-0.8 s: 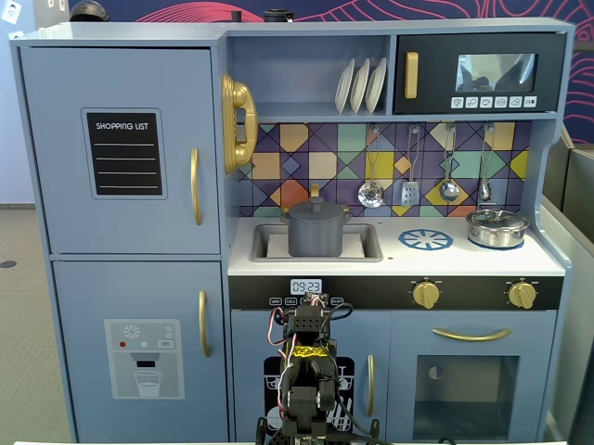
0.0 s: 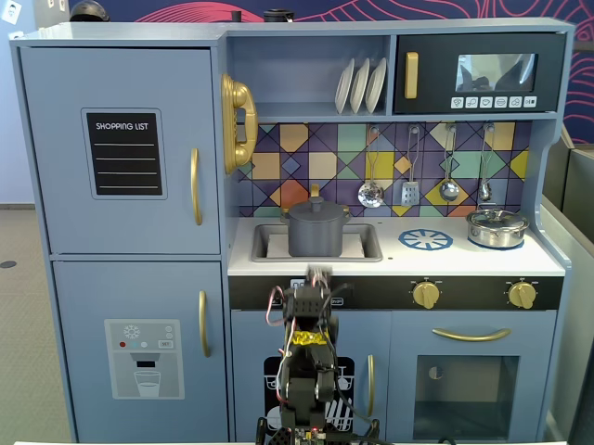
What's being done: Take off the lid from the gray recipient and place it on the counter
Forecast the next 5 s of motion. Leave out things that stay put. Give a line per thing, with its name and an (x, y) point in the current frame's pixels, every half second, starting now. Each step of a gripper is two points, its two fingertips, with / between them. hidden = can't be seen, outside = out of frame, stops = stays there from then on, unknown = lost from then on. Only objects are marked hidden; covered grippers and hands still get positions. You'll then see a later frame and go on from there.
gray pot lid: (316, 210) (316, 210) (316, 210) (316, 210) (316, 210) (316, 208) (333, 189) (405, 210) (416, 238) (415, 244) (414, 249)
black robot gripper: (313, 297)/(322, 297) (310, 229)/(322, 229) (308, 208)/(329, 208) (307, 205)/(331, 205) (308, 203)/(328, 203) (309, 200)/(322, 200) (326, 183)/(337, 184) (398, 201)/(407, 205) (408, 229)/(418, 233) (400, 225)/(413, 229) (391, 220)/(408, 226)

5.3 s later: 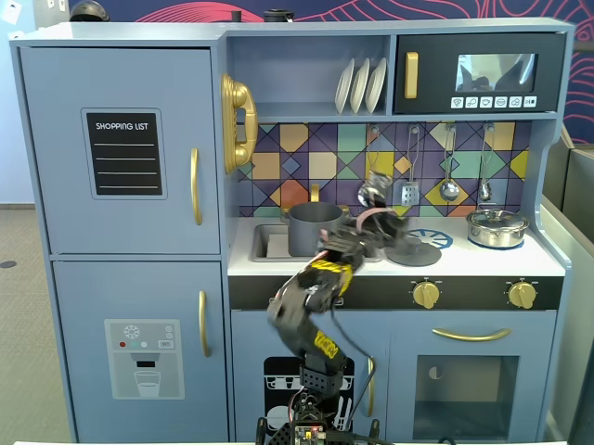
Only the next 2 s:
black robot gripper: (386, 218)/(405, 224) (338, 281)/(350, 284) (317, 312)/(326, 313) (315, 320)/(324, 321) (314, 325)/(322, 325)

